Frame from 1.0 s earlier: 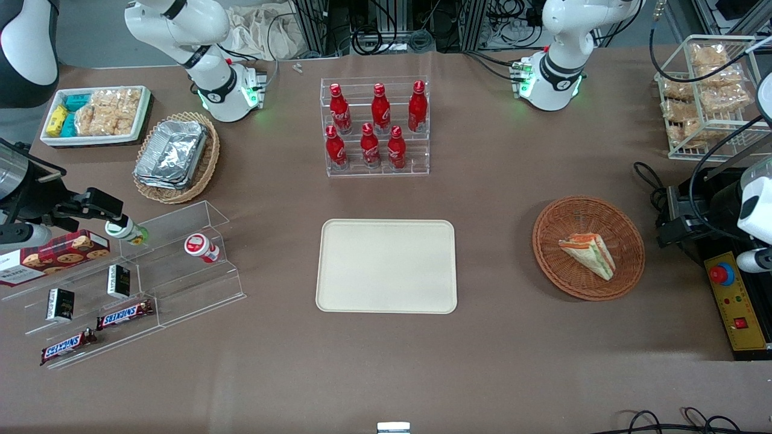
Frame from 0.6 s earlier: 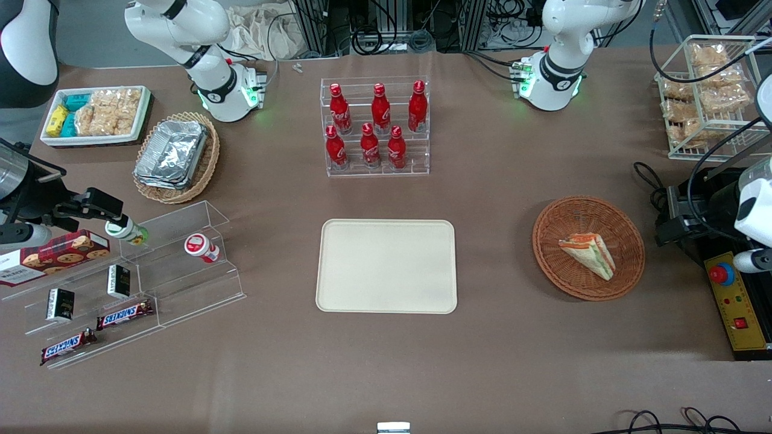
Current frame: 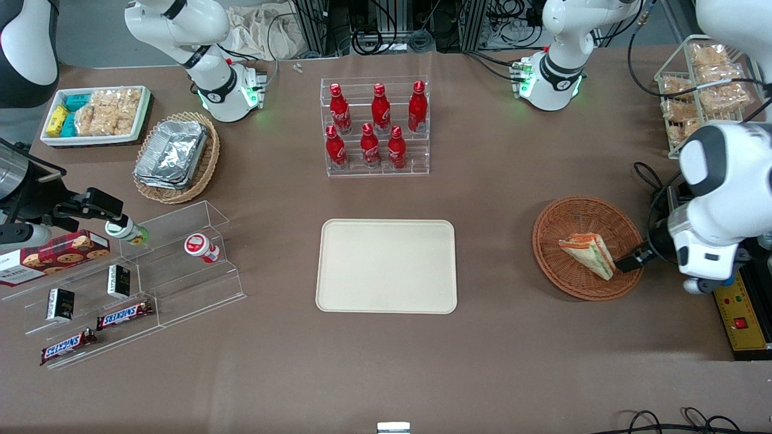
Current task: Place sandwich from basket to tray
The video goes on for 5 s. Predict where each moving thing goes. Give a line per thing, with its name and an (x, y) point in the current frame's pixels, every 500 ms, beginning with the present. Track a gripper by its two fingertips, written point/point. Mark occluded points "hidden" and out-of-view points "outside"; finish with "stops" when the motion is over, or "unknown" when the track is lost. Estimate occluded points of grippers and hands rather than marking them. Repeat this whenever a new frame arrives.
wrapped triangular sandwich: (589, 253) (589, 253) (589, 253) (589, 253) (585, 258) (564, 263) (520, 268) (476, 273) (439, 274) (431, 269) (429, 271)
right gripper: (615, 260)/(622, 270) (603, 257)/(610, 268) (594, 251)/(590, 265) (587, 248)/(580, 262) (583, 251)/(577, 263) (562, 256)/(559, 266) (516, 262)/(519, 268) (471, 268)/(479, 271) (433, 272)/(446, 272) (424, 269)/(438, 269) (433, 269)/(447, 270)

